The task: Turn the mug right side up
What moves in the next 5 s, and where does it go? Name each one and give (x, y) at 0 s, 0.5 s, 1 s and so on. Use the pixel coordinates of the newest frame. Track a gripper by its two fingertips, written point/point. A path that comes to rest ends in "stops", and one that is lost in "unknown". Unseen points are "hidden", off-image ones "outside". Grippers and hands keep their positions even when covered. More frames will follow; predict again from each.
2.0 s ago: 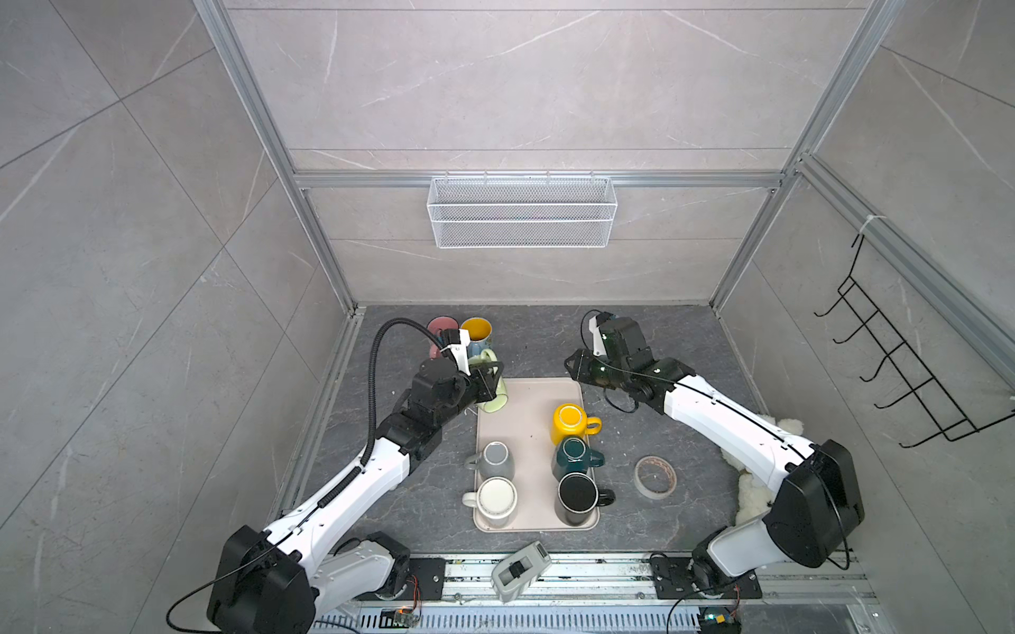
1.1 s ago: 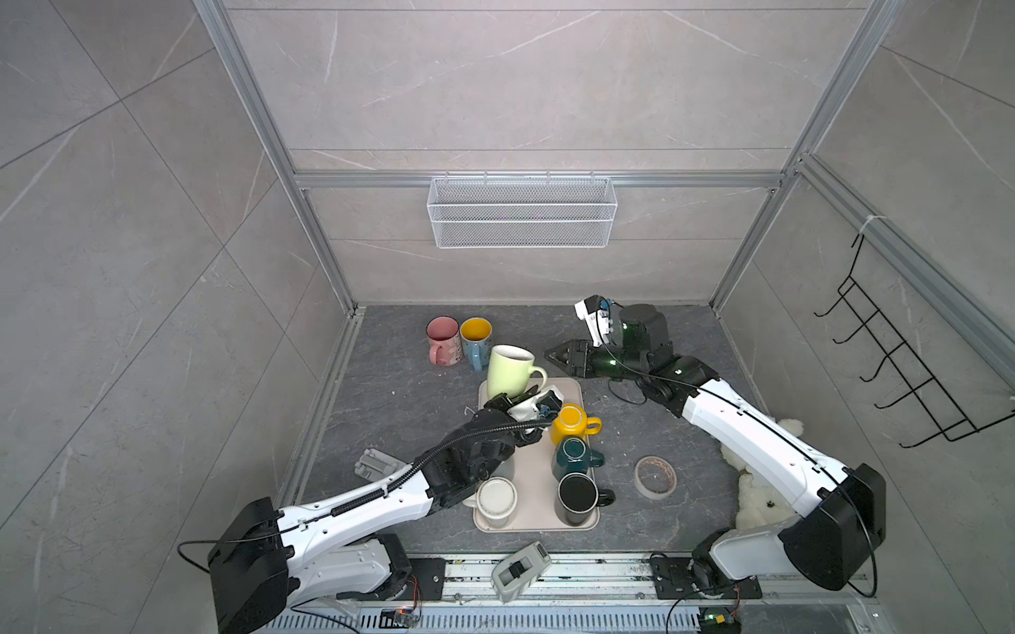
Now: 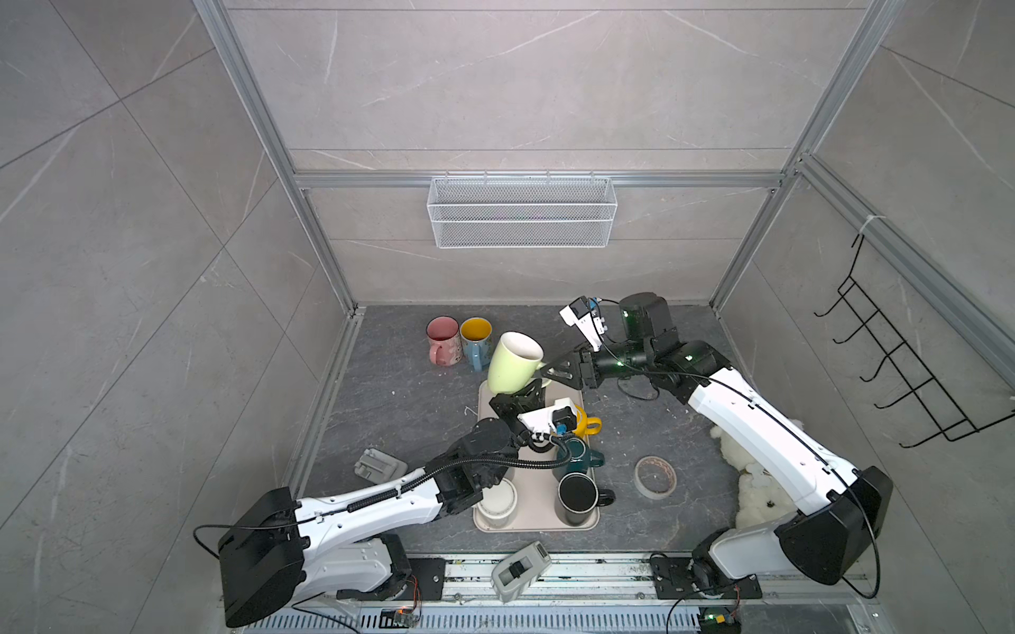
light green mug: (514, 363) (519, 365) (522, 365) (530, 363) (541, 349) (531, 333) (509, 331) (509, 327) (510, 338) stops
left gripper: (528, 382)/(538, 384) (533, 384)/(542, 384) (534, 382)/(544, 384) (534, 374)/(553, 385) (519, 369)/(541, 388) (498, 374)/(523, 390) (471, 380)/(492, 379) (466, 387)/(487, 387) (460, 387)/(479, 390) stops
right gripper: (534, 372)/(544, 377) (539, 372)/(544, 376) (541, 369)/(544, 374) (546, 368)/(549, 372) (553, 355)/(557, 361) (538, 338)/(541, 344) (515, 334)/(519, 342) (508, 328)/(512, 336) (507, 335)/(514, 341) (502, 338)/(512, 343) (499, 338)/(511, 345)

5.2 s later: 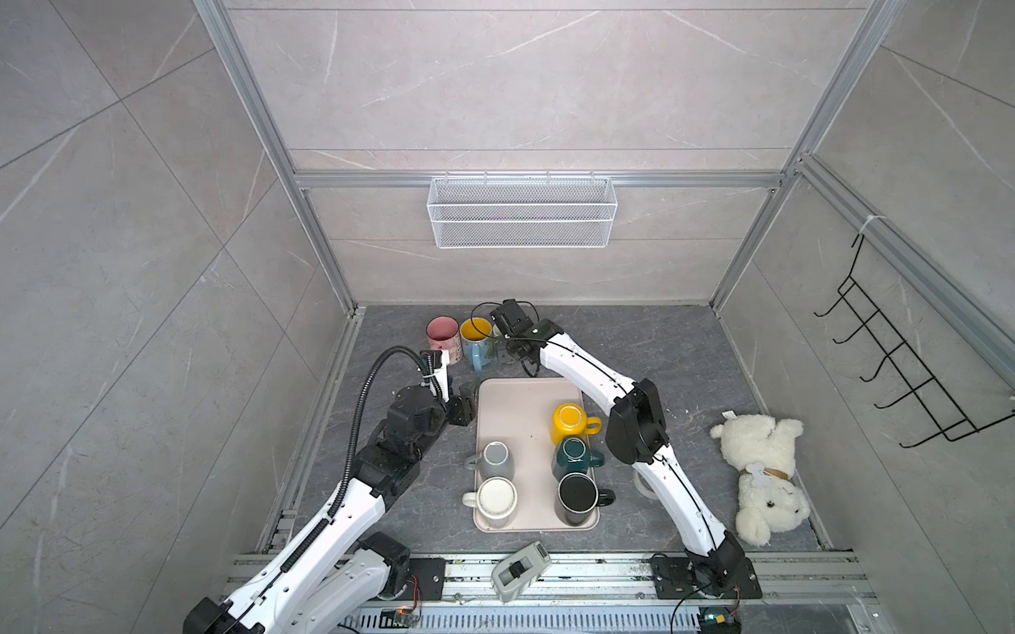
right gripper: (498, 338)/(511, 346) (499, 343)/(513, 351) (515, 348)/(527, 359) (551, 361)/(556, 379) (580, 381)/(586, 400) (580, 390)/(593, 410) (582, 382)/(597, 407) (589, 386)/(596, 409) (596, 399)/(604, 423) (593, 406)/(602, 431) (591, 406)/(600, 427)

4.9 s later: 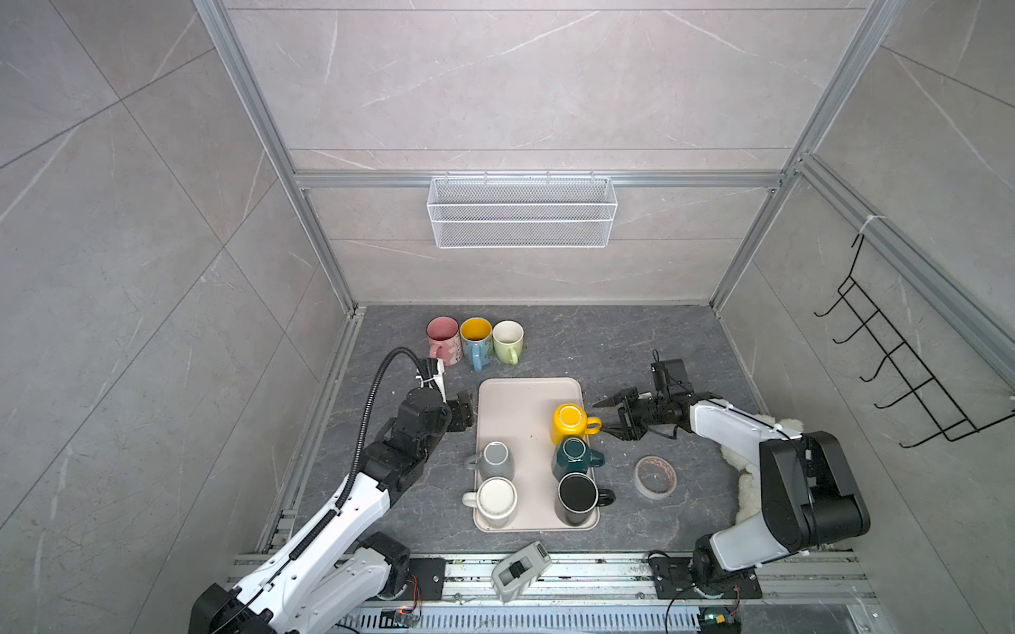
yellow mug: (573, 423) (571, 422) (573, 423) (569, 407) (568, 393) (566, 384) (560, 369) (554, 353) (546, 346) (541, 347) (535, 348)
left gripper: (457, 391)/(473, 395) (455, 393)/(471, 395) (455, 393)/(471, 396) (454, 395)/(469, 396) (467, 383)/(479, 388) (482, 370)/(490, 379) (502, 356)/(508, 366) (513, 347)/(520, 360) (523, 350)/(527, 362) stops
right gripper: (592, 406)/(601, 428) (585, 407)/(590, 423) (587, 411)/(590, 418) (585, 393)/(588, 399) (581, 390)/(585, 396) (577, 390)/(581, 396) (563, 385)/(569, 388) (542, 368)/(548, 368) (532, 365)/(538, 363) (527, 368)/(533, 366) (521, 371)/(527, 370)

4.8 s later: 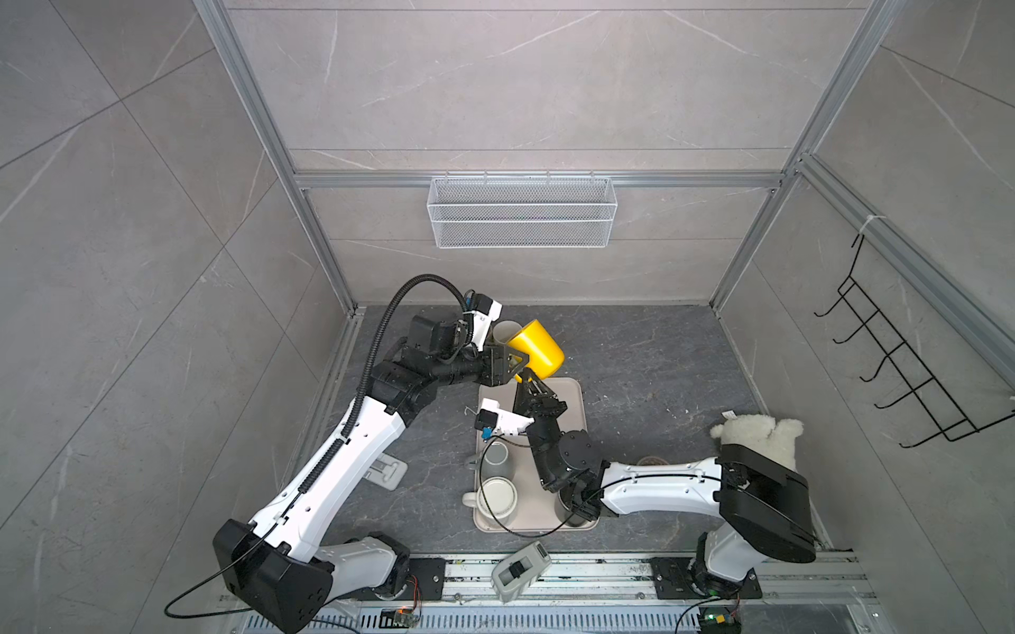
yellow mug: (536, 350) (534, 346) (537, 349) (534, 350) (520, 350) (529, 348) (551, 345) (559, 339) (552, 334) (543, 336) (539, 339)
left gripper: (525, 357)/(528, 366) (520, 357)/(525, 365) (518, 357)/(522, 363) (514, 359)/(517, 366) (506, 359)/(510, 365) (519, 356)/(524, 361) (542, 354)/(548, 358) (553, 351)/(559, 353) (548, 347)/(554, 349) (540, 349)/(546, 351) (534, 354)/(544, 356)
right gripper: (522, 372)/(528, 371) (519, 369)/(525, 368) (516, 370)/(524, 369) (514, 375)/(526, 368) (544, 377)/(563, 362) (581, 377)/(596, 373) (598, 380)/(611, 390) (605, 381)/(620, 395) stops

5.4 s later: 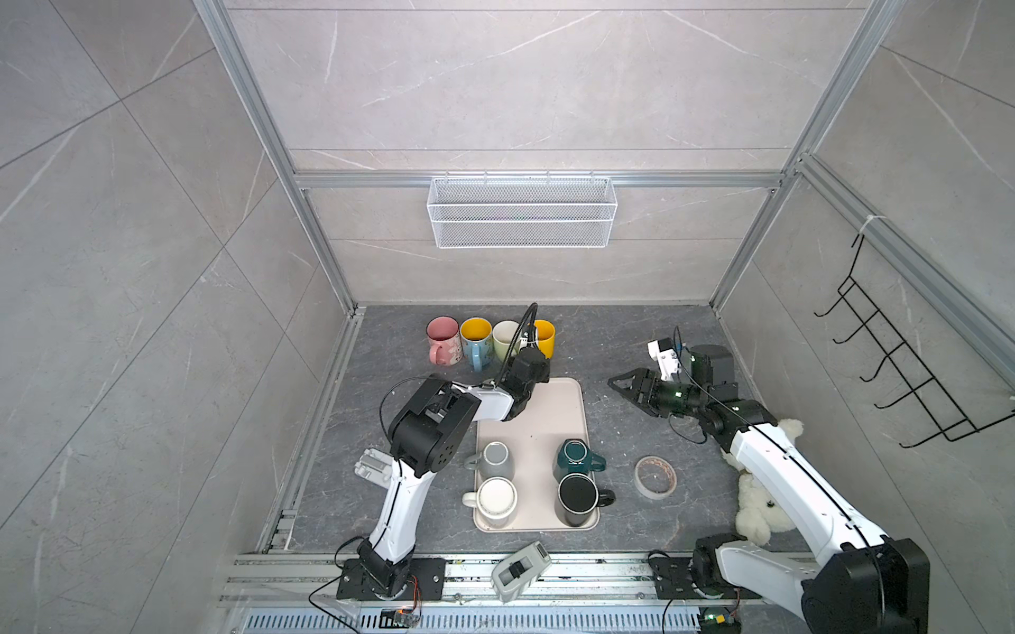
left gripper: (531, 357)/(546, 360) (527, 356)/(545, 359) (519, 356)/(539, 358) (501, 363)/(522, 362) (481, 381)/(500, 379) stops
right gripper: (607, 380)/(623, 396) (607, 381)/(622, 397) (605, 388)/(617, 404) (600, 409)/(609, 428) (606, 443)/(617, 468) (601, 444)/(610, 470) (590, 442)/(599, 465) (587, 439)/(594, 457) (585, 435)/(591, 448) (581, 433)/(588, 442) (577, 423)/(583, 430)

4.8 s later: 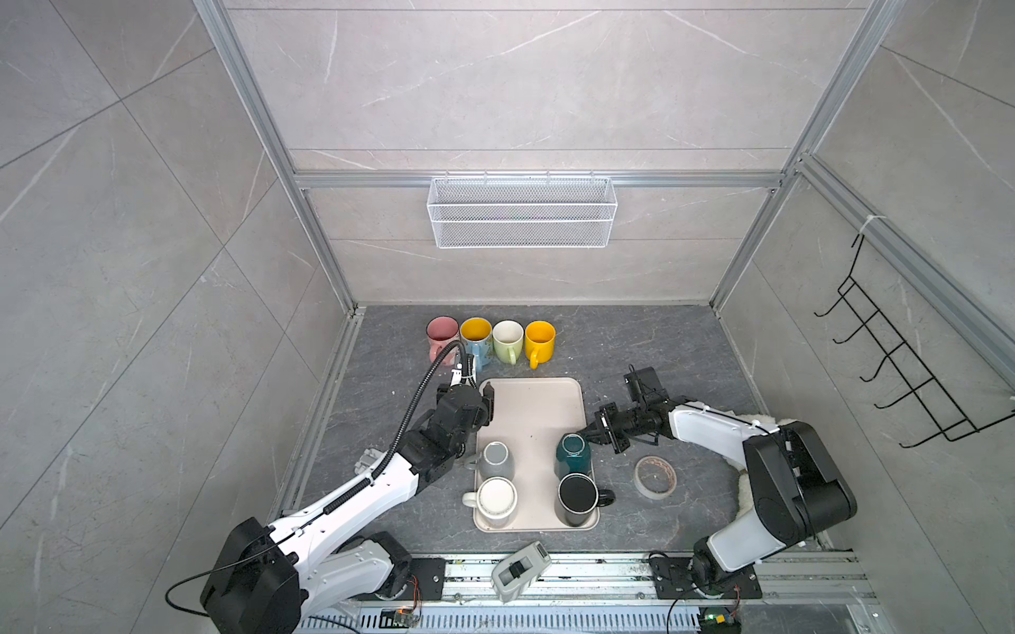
dark teal mug: (574, 455) (577, 430) (584, 423) (601, 410) (614, 408) (619, 389) (603, 373) (583, 362) (574, 361) (571, 362) (566, 365)
left gripper: (476, 384)/(493, 384) (476, 385)/(495, 385) (477, 382)/(495, 380) (485, 376)/(504, 375) (503, 356)/(514, 361) (518, 336)/(522, 349) (532, 334)/(530, 349) (542, 342)/(535, 358) (548, 359)/(537, 374) (550, 374)/(538, 385) (549, 377)/(542, 385)
right gripper: (579, 433)/(585, 439) (573, 404)/(579, 411) (571, 396)/(579, 403) (583, 384)/(589, 392) (590, 391)/(597, 398) (590, 390)/(598, 394) (575, 381)/(583, 383) (557, 376)/(565, 376) (550, 377)/(558, 377) stops

